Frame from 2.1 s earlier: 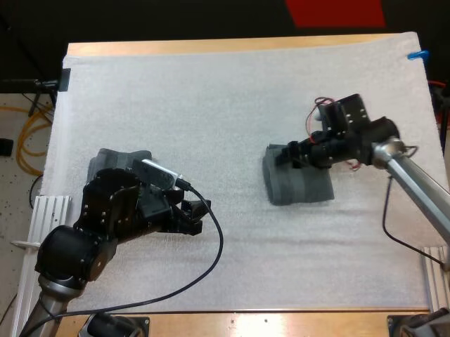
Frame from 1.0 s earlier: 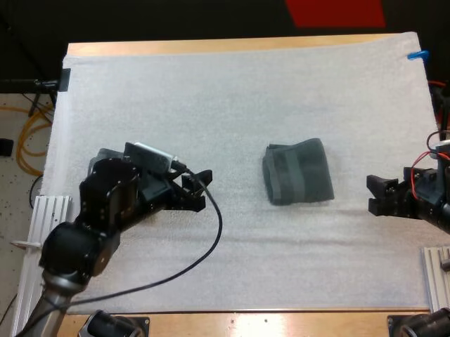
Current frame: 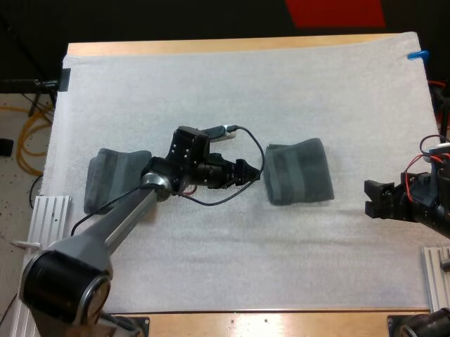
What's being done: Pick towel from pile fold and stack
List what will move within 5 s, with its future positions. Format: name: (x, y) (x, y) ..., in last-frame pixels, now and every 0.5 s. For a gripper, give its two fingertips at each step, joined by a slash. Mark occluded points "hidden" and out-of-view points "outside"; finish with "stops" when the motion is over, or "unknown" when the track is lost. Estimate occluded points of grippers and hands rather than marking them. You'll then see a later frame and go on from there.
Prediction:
folded dark gray towel: (298, 173) (298, 173) (298, 173) (299, 173) (301, 174) (295, 173) (225, 170) (157, 166) (127, 167) (119, 171) (118, 174)
robot's left gripper: (246, 175)/(266, 168) (248, 183)/(270, 173) (273, 183)/(297, 172) (280, 181)/(305, 168) (289, 179)/(299, 174) (294, 177)/(296, 177) (225, 152)/(227, 152) (149, 151)/(151, 151) (121, 156)/(123, 156) (110, 159)/(112, 159) (85, 162)/(108, 163)
robot's right gripper: (368, 186)/(402, 170) (368, 185)/(402, 169) (361, 197)/(393, 181) (358, 198)/(390, 183) (358, 198)/(389, 183) (358, 198)/(389, 183) (347, 191)/(376, 174) (339, 195)/(366, 177) (328, 195)/(352, 179) (313, 192)/(331, 173) (311, 193)/(328, 174)

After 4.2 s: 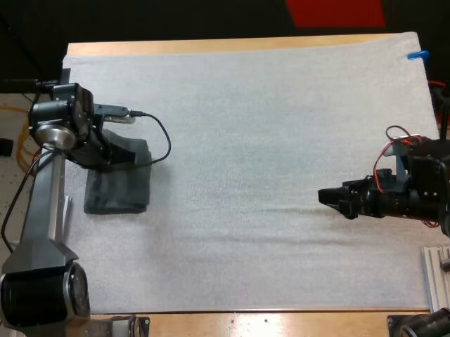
folded dark gray towel: (120, 168) (119, 172) (117, 176) (116, 180) stops
robot's left gripper: (111, 156)/(113, 156) (108, 163)/(114, 163) (81, 162)/(104, 163) (110, 182)/(131, 181) (104, 144)/(127, 141) (106, 128)/(130, 127) (121, 128)/(144, 131) (116, 128)/(141, 131) (74, 148)/(107, 156) (62, 258)/(97, 266) (83, 298)/(113, 305)
robot's right gripper: (322, 195)/(345, 178) (311, 194)/(328, 175) (311, 193)/(328, 174) (311, 193)/(328, 174) (311, 193)/(328, 174) (314, 153)/(338, 136) (382, 123)/(412, 116) (445, 138)/outside outside outside outside

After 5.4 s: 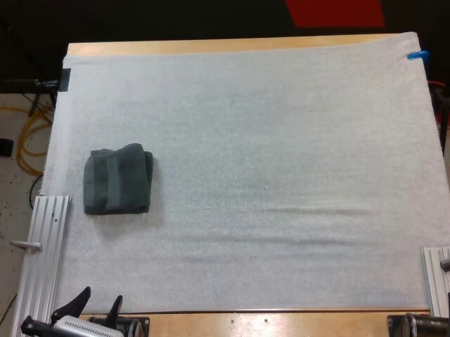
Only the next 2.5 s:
robot's left gripper: (86, 297)/(115, 304) (85, 244)/(116, 251) (107, 238)/(133, 243) stops
robot's right gripper: outside (447, 254)/outside (428, 240)/outside (415, 240)/outside (410, 240)/(449, 233) (411, 240)/(449, 233)

